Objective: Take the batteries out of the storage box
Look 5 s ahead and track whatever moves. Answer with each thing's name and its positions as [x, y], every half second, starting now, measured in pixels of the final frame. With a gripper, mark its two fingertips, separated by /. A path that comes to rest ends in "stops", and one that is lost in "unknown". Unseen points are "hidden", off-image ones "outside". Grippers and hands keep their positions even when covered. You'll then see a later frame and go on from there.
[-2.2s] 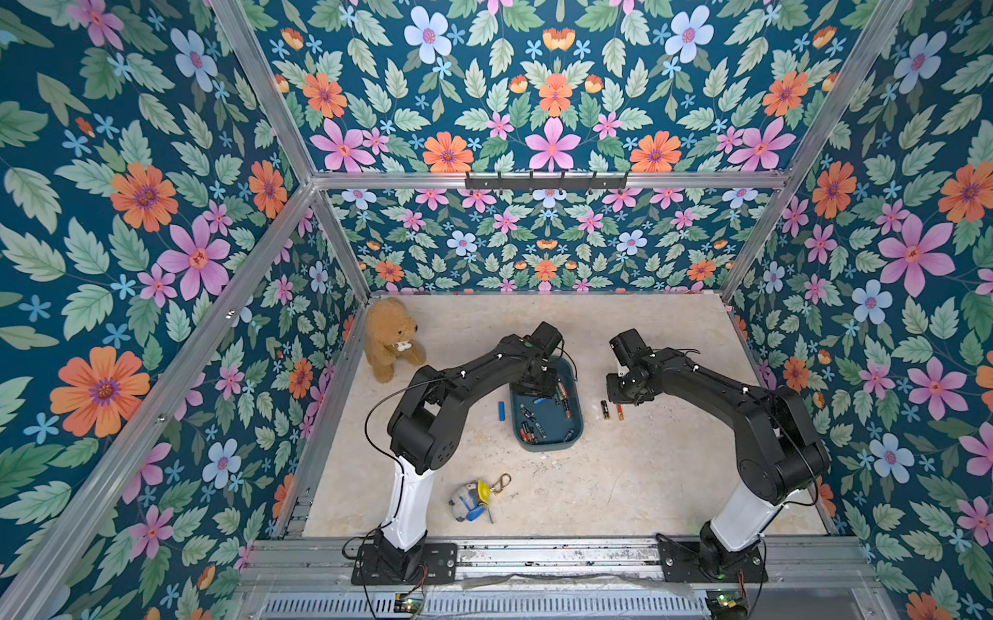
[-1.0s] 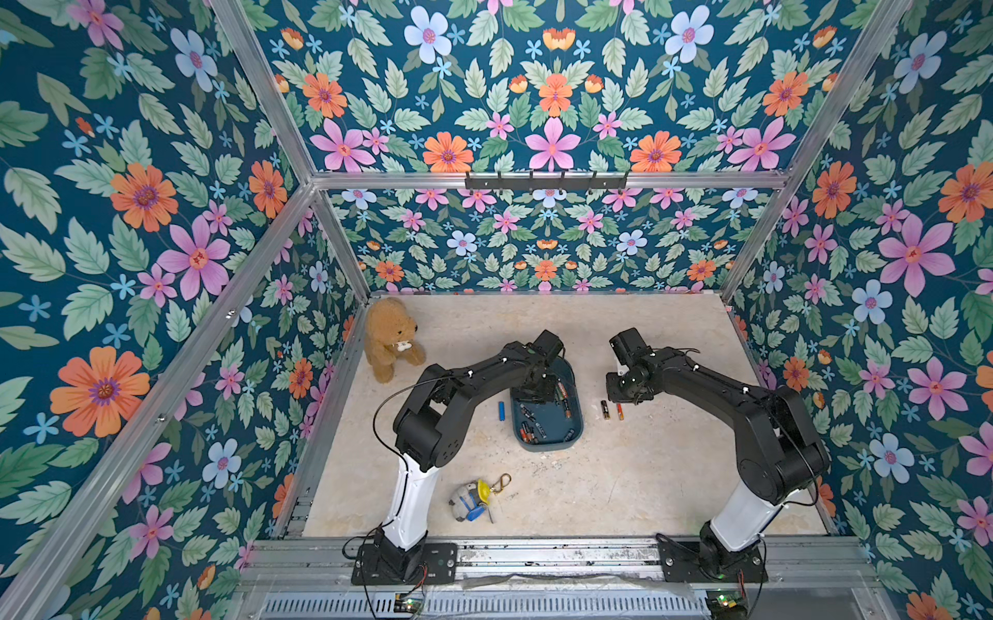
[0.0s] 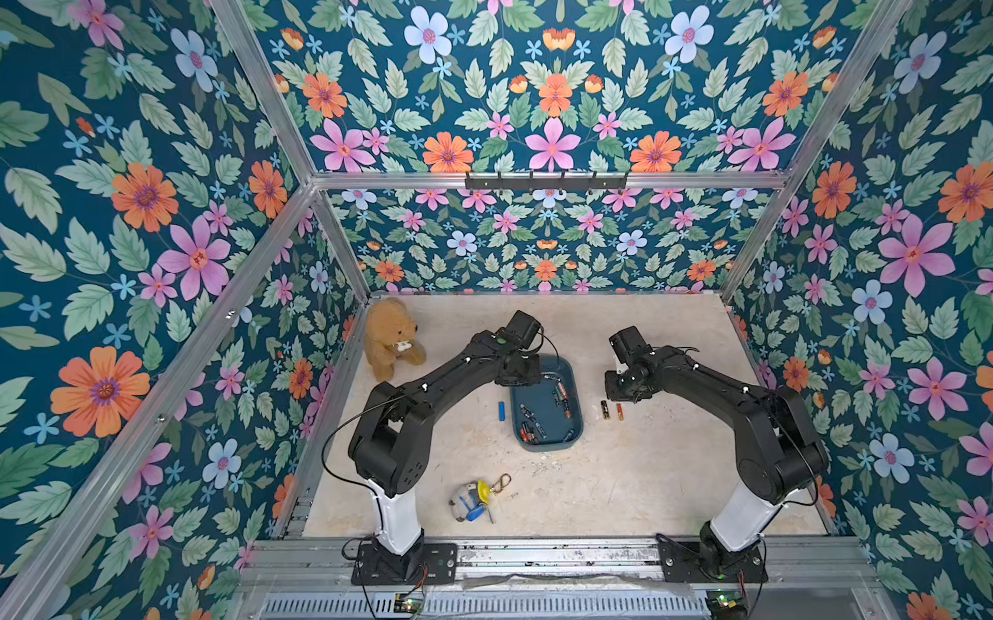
left gripper: [520, 380]/[526, 381] [505, 389]/[512, 390] [491, 398]/[497, 398] [483, 404]/[490, 404] stops

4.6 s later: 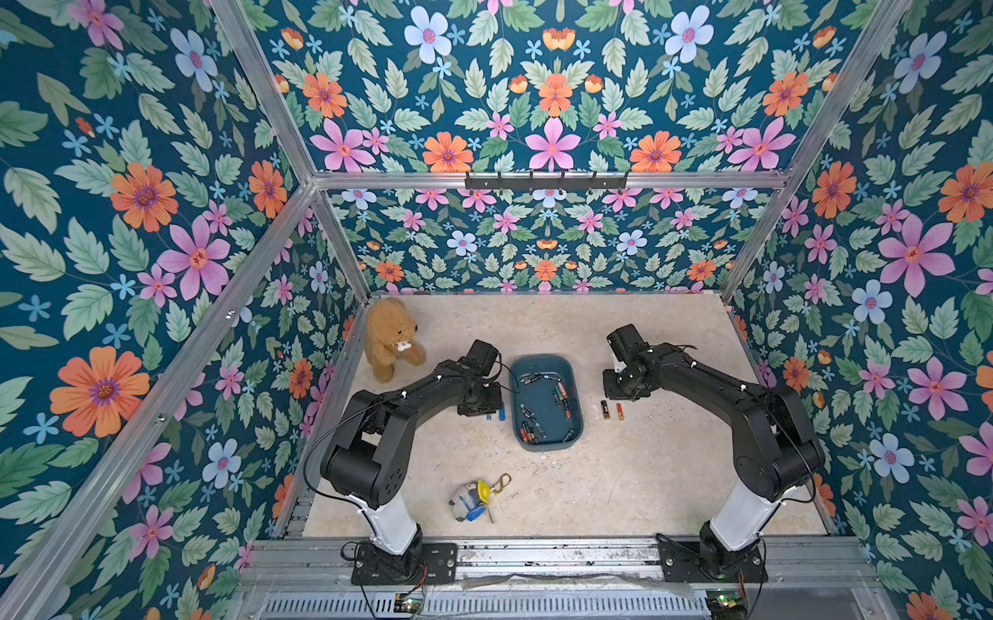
right gripper: [613, 394]/[624, 394] [599, 384]/[610, 383] [574, 386]/[585, 383] [562, 392]/[573, 389] [557, 398]/[568, 395] [555, 398]/[565, 396] [554, 398]/[562, 397] [556, 398]/[560, 396] [559, 393]/[564, 392] [577, 389]/[582, 388] [599, 386]/[604, 384]

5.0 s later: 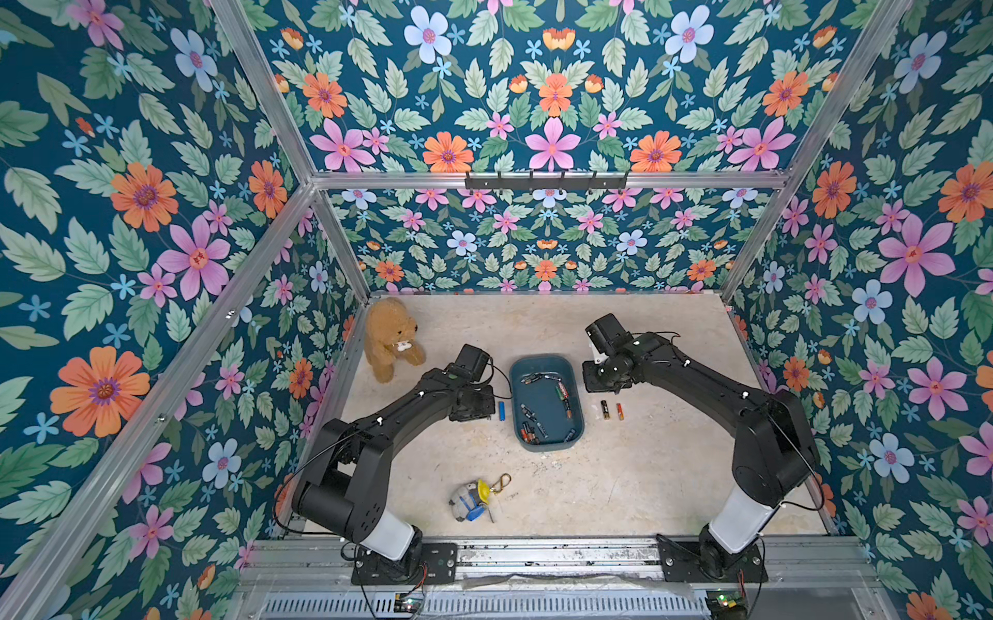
left gripper: [478, 411]/[489, 411] [477, 413]/[488, 413] [476, 414]/[487, 414] [476, 414]/[487, 414] [476, 414]/[487, 414] [476, 414]/[487, 414] [476, 414]/[487, 414] [476, 415]/[487, 415] [477, 410]/[488, 410] [485, 391]/[496, 391] [514, 386]/[524, 387]
right gripper: [599, 386]/[604, 384] [621, 395]/[626, 394] [635, 403]/[639, 403] [634, 408]/[638, 408] [633, 409]/[637, 409] [632, 409]/[636, 409] [630, 409]/[636, 409] [629, 409]/[637, 409] [628, 405]/[639, 405] [630, 396]/[641, 396] [631, 387]/[641, 387]

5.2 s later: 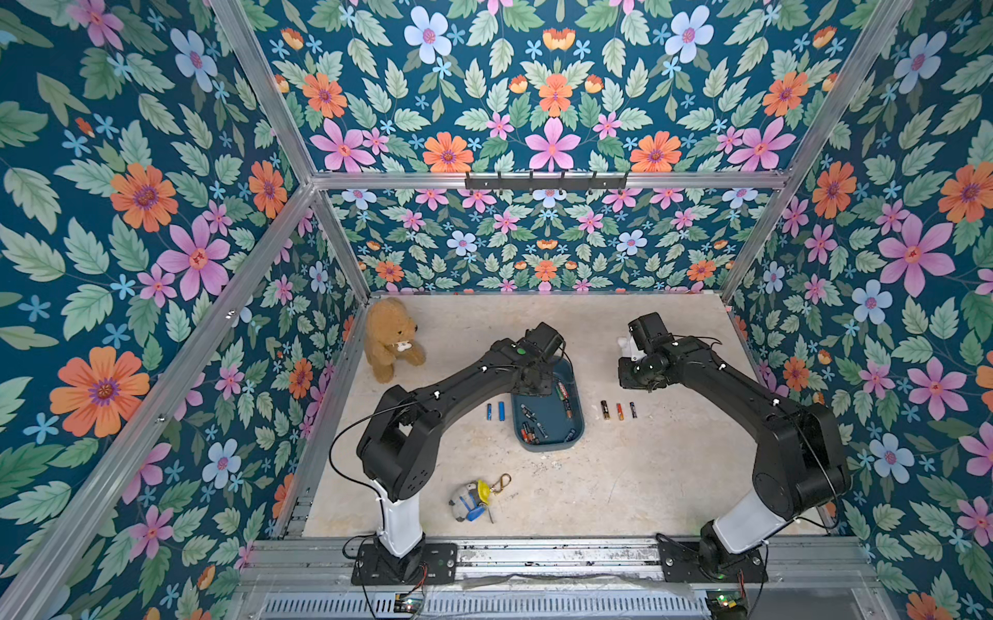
left gripper: [529, 389]/[540, 391] [532, 401]/[543, 405] [531, 406]/[541, 409] [527, 406]/[535, 409] [531, 404]/[539, 406] [534, 402]/[541, 403] [534, 403]/[541, 405] [534, 405]/[540, 406] [534, 403]/[540, 405] [534, 396]/[540, 397] [508, 393]/[515, 394]

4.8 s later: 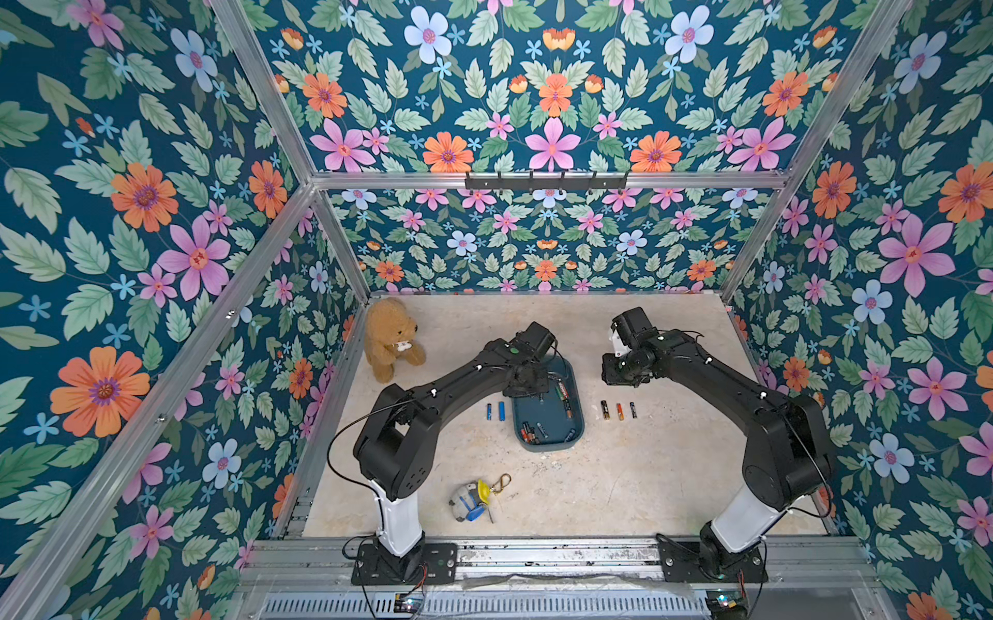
left gripper: [524, 389]/[531, 391] [484, 398]/[490, 398] [478, 406]/[484, 406] [475, 410]/[482, 410] [475, 411]/[481, 411] [476, 409]/[482, 409] [475, 411]/[481, 411] [474, 410]/[483, 410] [473, 406]/[484, 406] stops
right gripper: [614, 381]/[625, 381] [611, 381]/[622, 381] [611, 383]/[622, 383] [611, 383]/[622, 383] [610, 383]/[621, 383] [610, 383]/[621, 383] [610, 383]/[621, 383] [610, 383]/[621, 383] [606, 381]/[617, 381] [593, 379]/[604, 377] [559, 383]/[569, 380]

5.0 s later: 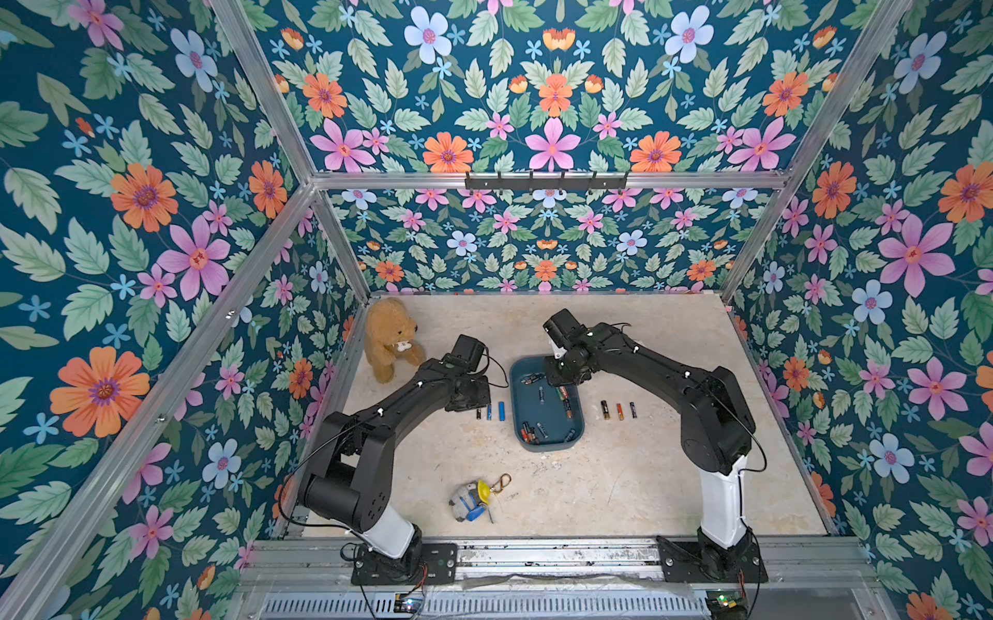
right gripper: [559, 383]/[569, 380] [545, 389]/[555, 386] [543, 394]/[554, 391] [543, 392]/[551, 390] [544, 389]/[550, 388] [550, 382]/[556, 381] [569, 376]/[575, 375] [591, 380]/[597, 379] [613, 388]/[619, 388] [633, 397]/[639, 397] [644, 403]/[650, 403]

